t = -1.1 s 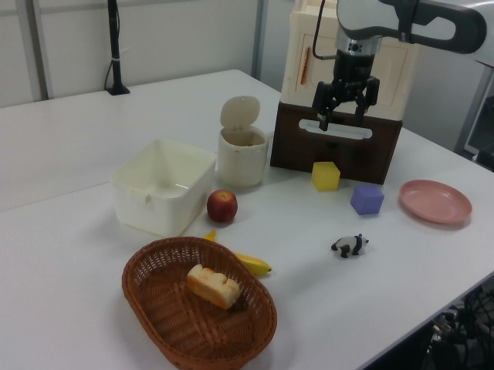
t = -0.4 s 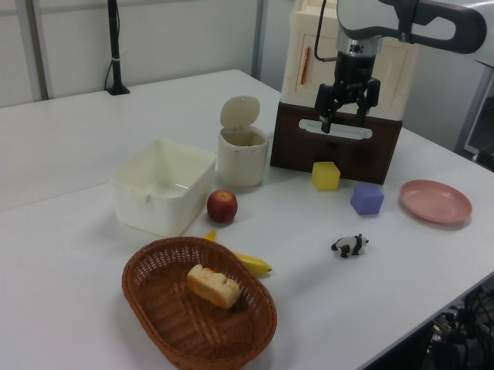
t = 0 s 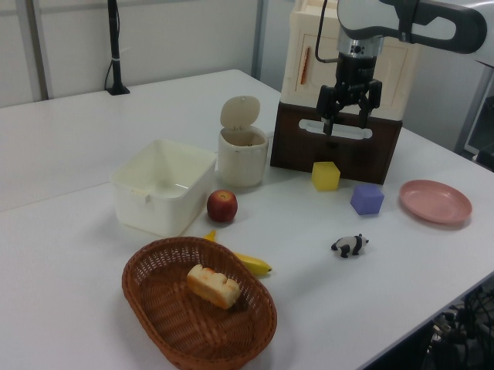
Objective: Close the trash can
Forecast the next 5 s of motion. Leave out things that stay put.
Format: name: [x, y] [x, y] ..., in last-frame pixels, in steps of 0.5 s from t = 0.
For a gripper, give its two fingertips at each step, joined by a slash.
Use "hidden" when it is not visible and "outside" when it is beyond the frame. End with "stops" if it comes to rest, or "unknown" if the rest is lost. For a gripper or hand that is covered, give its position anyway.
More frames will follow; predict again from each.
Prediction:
gripper: [359, 127]/[328, 133] [354, 131]/[328, 135] [323, 120]/[322, 120] [309, 99]/[308, 98] [289, 94]/[288, 94] [276, 83]/[275, 83] [268, 72]/[267, 72] [264, 80]/[263, 80] [258, 87]/[257, 87] [253, 90]/[252, 90] [250, 93]/[249, 93]

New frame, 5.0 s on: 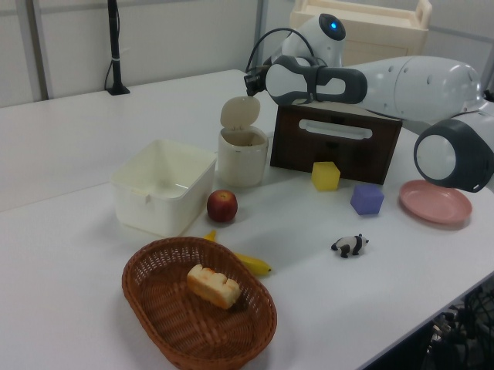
cream trash can lid: [240, 113] [241, 114] [242, 117] [243, 121] [243, 128] [243, 130] [243, 135] stops
gripper: [250, 93]/[249, 93] [250, 100]/[249, 100] [249, 106]/[248, 106] [251, 110]/[250, 110] [252, 122]/[251, 122] [254, 126]/[253, 126] [255, 137]/[254, 137] [254, 141]/[253, 141] [255, 132]/[254, 132] [286, 114]/[282, 115] [345, 126]/[326, 131]

